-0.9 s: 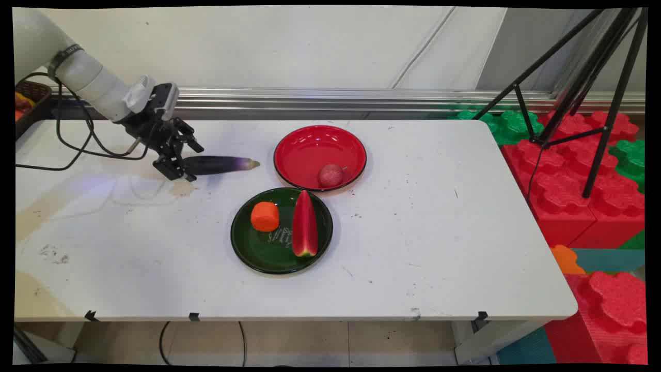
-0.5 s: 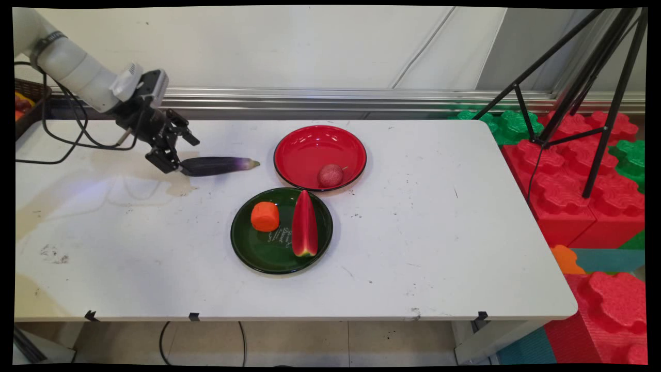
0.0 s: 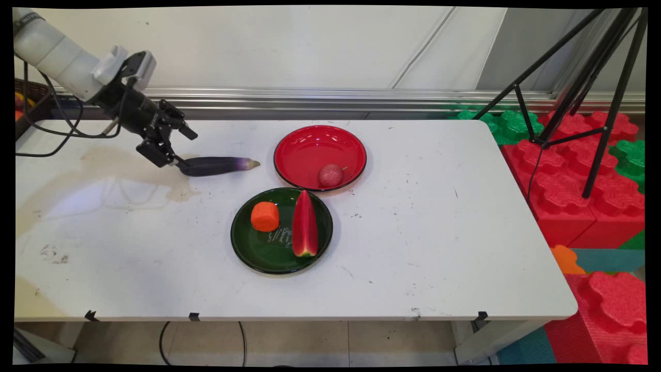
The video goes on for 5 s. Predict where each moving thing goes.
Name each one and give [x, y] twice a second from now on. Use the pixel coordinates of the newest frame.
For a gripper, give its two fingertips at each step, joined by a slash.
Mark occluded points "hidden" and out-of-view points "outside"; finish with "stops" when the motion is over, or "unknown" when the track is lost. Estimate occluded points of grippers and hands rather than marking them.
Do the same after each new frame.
orange carrot piece: [265, 216] [265, 216] [265, 216] [265, 216] [265, 216] [265, 216] [265, 216] [263, 216] [254, 210] [240, 200] [218, 191]
robot gripper: [188, 167]/[196, 136] [192, 176]/[205, 144] [211, 196]/[223, 162] [231, 217]/[242, 183] [245, 230]/[256, 196] [254, 232]/[264, 199] [260, 232]/[269, 201] [261, 227]/[266, 205] [252, 219]/[257, 199] [238, 209]/[243, 189] [216, 200]/[222, 179]

